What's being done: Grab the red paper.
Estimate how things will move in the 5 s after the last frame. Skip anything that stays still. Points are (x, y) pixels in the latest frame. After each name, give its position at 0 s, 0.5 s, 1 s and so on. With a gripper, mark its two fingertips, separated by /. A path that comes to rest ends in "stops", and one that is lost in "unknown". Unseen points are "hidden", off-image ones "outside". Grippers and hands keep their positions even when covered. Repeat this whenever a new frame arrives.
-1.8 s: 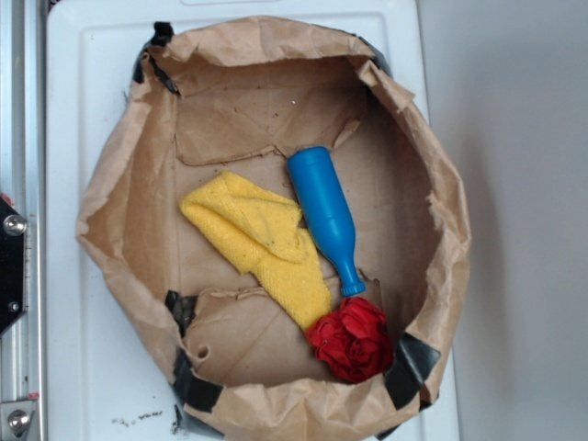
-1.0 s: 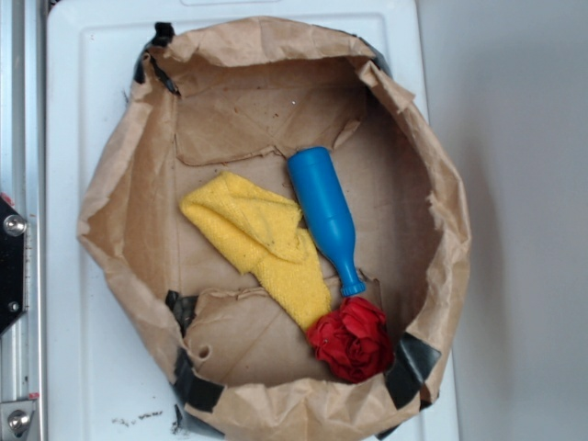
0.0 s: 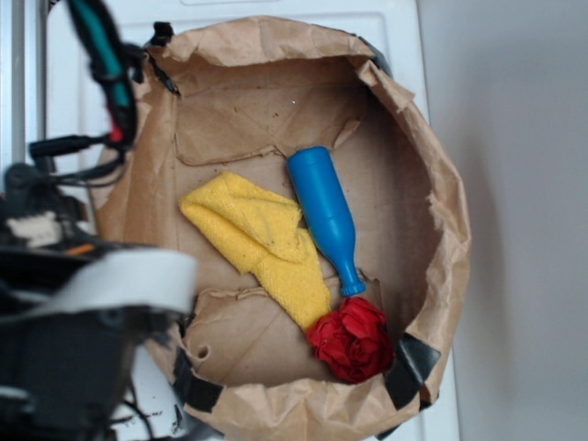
crumpled red paper: (351, 339) (351, 339) (351, 339) (351, 339) (351, 339) (351, 339) (351, 341) (353, 340) (374, 328) (393, 317) (385, 319)
black robot gripper: (73, 266)/(78, 390) (210, 263)/(211, 387) (308, 220)/(289, 354) (310, 225)/(294, 347) (312, 230)/(298, 341) (303, 239)/(288, 337) (303, 268)/(288, 365) (324, 291)/(317, 384) (349, 287)/(350, 377) (368, 281)/(375, 367) (360, 287)/(368, 364)

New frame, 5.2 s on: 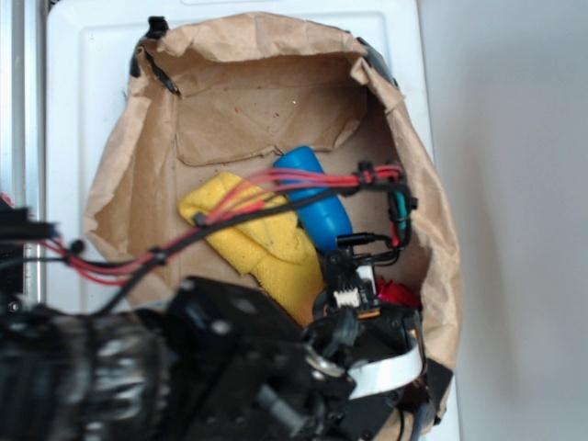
crumpled red paper: (382, 320) (363, 319) (359, 319) (359, 319) (359, 319) hidden hidden (359, 319) (359, 319) (359, 319) hidden
black robot gripper: (356, 289)/(366, 363) (427, 175)/(432, 267) (377, 46)/(363, 165) (289, 138)/(273, 261) (300, 231)/(288, 354) (343, 245)/(324, 364) (348, 227)/(326, 341) (322, 210)/(297, 318) (285, 216)/(257, 323) (300, 247)/(276, 352) (342, 259)/(326, 363)

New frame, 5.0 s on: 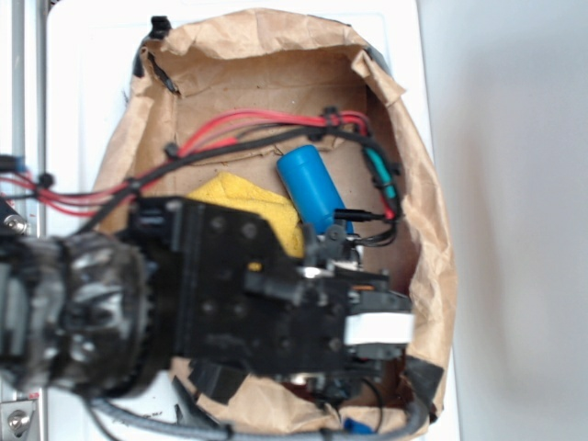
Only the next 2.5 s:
crumpled red paper: hidden hidden (379, 305) hidden hidden (311, 230)
blue plastic bottle: (322, 209) (320, 209) (314, 205) (312, 203) (311, 200) (309, 196)
black robot gripper: (342, 259)/(326, 363) (367, 254)/(357, 352) (375, 262)/(372, 345) (382, 276)/(369, 356) (372, 262)/(354, 336) (338, 204)/(321, 270)

